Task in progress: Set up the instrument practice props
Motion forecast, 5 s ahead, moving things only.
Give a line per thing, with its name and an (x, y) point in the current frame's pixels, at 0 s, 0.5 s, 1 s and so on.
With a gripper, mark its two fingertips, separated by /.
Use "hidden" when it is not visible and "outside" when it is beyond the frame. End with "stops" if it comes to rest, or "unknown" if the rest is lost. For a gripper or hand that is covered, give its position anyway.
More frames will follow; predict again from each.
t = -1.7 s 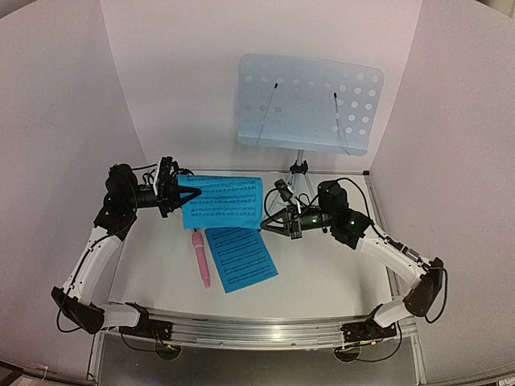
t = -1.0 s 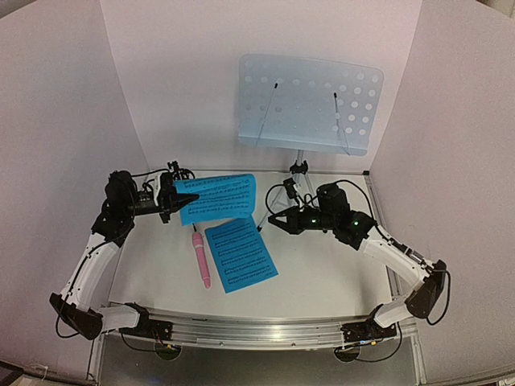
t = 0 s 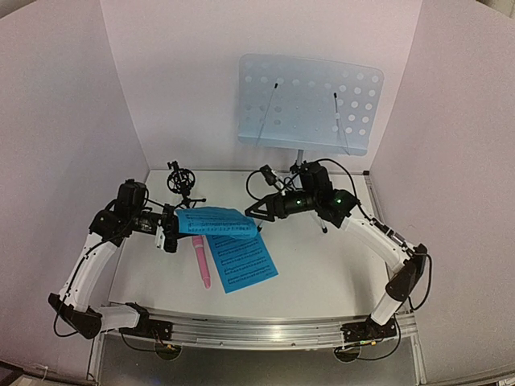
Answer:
blue sheet music page: (217, 222) (218, 222) (228, 221) (235, 212) (244, 201) (245, 193) (244, 190) (238, 184) (223, 145) (212, 132) (201, 125)
left gripper: (196, 234)/(196, 232) (196, 233)/(196, 232) (200, 225)/(200, 223) (201, 223)/(201, 219) (209, 230)/(205, 201) (216, 197)/(214, 168) (222, 194)/(216, 179) (223, 175)/(223, 173) (202, 137)/(202, 135) (192, 116)/(192, 114) (183, 109)/(182, 107)
right gripper: (245, 213)/(252, 207) (241, 219)/(245, 216) (242, 220)/(244, 218) (251, 214)/(252, 211) (268, 189)/(268, 187) (270, 185)/(271, 183) (272, 182)/(273, 179) (272, 174)/(276, 160) (275, 130)/(291, 123) (265, 120)/(280, 117) (261, 114)/(274, 113)

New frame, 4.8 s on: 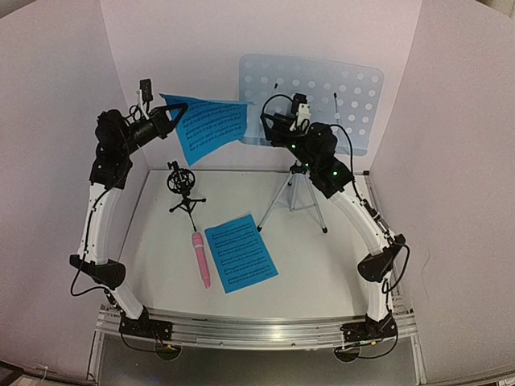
blue sheet music page: (207, 125) (194, 124) (181, 122) (175, 118) (177, 108) (180, 99) (186, 99) (199, 114) (204, 121) (200, 113) (205, 111)
left gripper: (188, 106)/(187, 105) (178, 111)/(177, 109) (168, 117)/(167, 114) (163, 118)/(162, 115) (166, 112)/(165, 110) (168, 107)/(167, 104) (169, 106)/(168, 103) (178, 110)/(177, 107) (183, 110)/(182, 108) (176, 104)/(175, 102) (179, 101)/(178, 98)
right gripper: (261, 116)/(274, 114) (262, 113)/(273, 111) (263, 110)/(272, 108) (263, 108)/(270, 106) (261, 108)/(267, 106) stops

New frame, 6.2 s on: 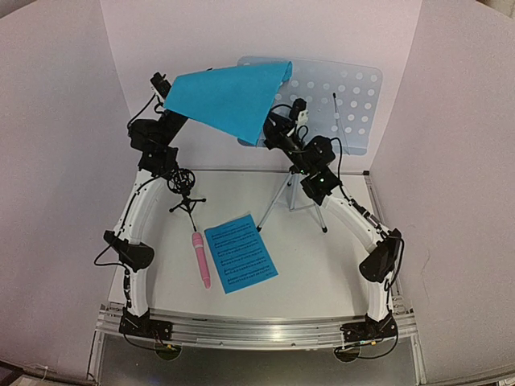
blue sheet music page: (233, 98) (235, 100) (237, 101) (239, 103) (250, 106) (258, 104) (262, 101) (266, 107) stops
left gripper: (200, 93)/(200, 91) (203, 94)/(202, 92) (206, 95)/(206, 92) (210, 96)/(209, 93) (226, 97)/(225, 95) (236, 98)/(235, 96) (240, 96)/(239, 95) (243, 102)/(240, 98) (248, 108)/(239, 99) (242, 107)/(230, 91) (228, 96)/(223, 86)

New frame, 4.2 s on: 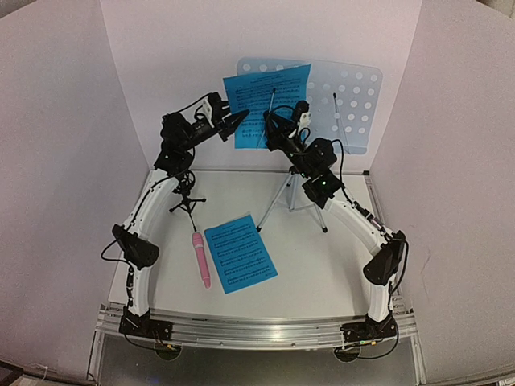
blue sheet music page: (268, 106) (268, 108) (271, 108) (275, 109) (276, 110) (277, 110) (276, 102) (275, 97) stops
left gripper: (249, 111)/(238, 100) (235, 102)/(226, 88) (232, 97)/(229, 90) (238, 98)/(237, 95) (240, 96)/(238, 94) (240, 95)/(239, 93) (241, 96)/(237, 90) (232, 102)/(223, 89) (212, 112)/(199, 91) (196, 139)/(181, 113) (196, 237)/(189, 212)
right gripper: (264, 113)/(268, 111) (264, 113)/(268, 111) (264, 113)/(268, 111) (264, 113)/(268, 111) (264, 113)/(268, 111) (264, 113)/(268, 111) (263, 114)/(268, 112) (264, 126)/(272, 122) (268, 147)/(279, 138) (270, 174)/(282, 164) (263, 227)/(268, 222)

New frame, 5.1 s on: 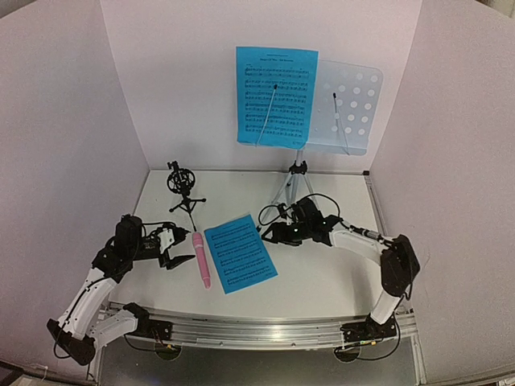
blue sheet music page: (241, 253) (240, 254) (239, 254) (239, 254) (238, 255) (241, 252) (242, 249) (241, 249) (245, 254) (252, 253) (256, 253)
left gripper: (196, 257)/(191, 232) (197, 258)/(190, 235) (199, 256)/(191, 234) (206, 266)/(202, 248) (216, 285)/(220, 269) (221, 283)/(227, 269) (224, 280)/(230, 268) (224, 280)/(230, 268) (227, 276)/(228, 258) (224, 255)/(223, 233) (221, 239)/(218, 219)
right gripper: (262, 238)/(265, 233) (253, 241)/(258, 234) (252, 240)/(256, 234) (251, 239)/(255, 234) (251, 240)/(255, 235) (250, 242)/(255, 236) (252, 246)/(257, 240) (256, 245)/(258, 242) (257, 245)/(259, 243) (262, 247)/(263, 245) (265, 248)/(266, 246)

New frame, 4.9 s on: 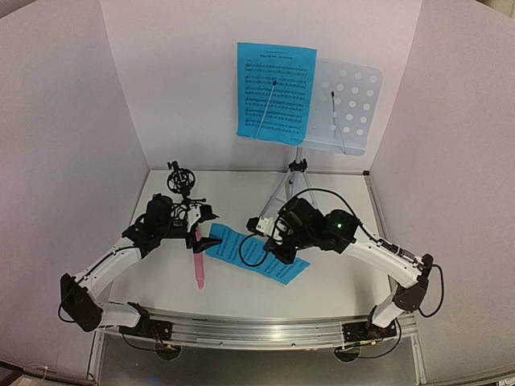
blue sheet music page: (256, 253) (256, 253) (253, 254) (248, 253) (257, 230) (282, 182) (288, 164) (286, 163) (285, 160) (282, 143) (289, 119)
left gripper: (222, 240)/(219, 216) (220, 236)/(216, 226) (218, 240)/(216, 235) (216, 246)/(215, 237) (219, 229)/(216, 209) (225, 190)/(218, 159) (245, 175)/(241, 152) (255, 162)/(252, 154) (256, 162)/(255, 160) (259, 157)/(258, 155) (267, 135)/(266, 132)
right gripper: (265, 249)/(266, 247) (265, 245)/(266, 243) (257, 244)/(259, 243) (250, 244)/(252, 242) (270, 219)/(272, 218) (314, 171)/(315, 169) (319, 150)/(320, 147) (312, 144)/(313, 143) (310, 143)/(311, 141) (316, 135)/(317, 132) (332, 120)/(334, 116)

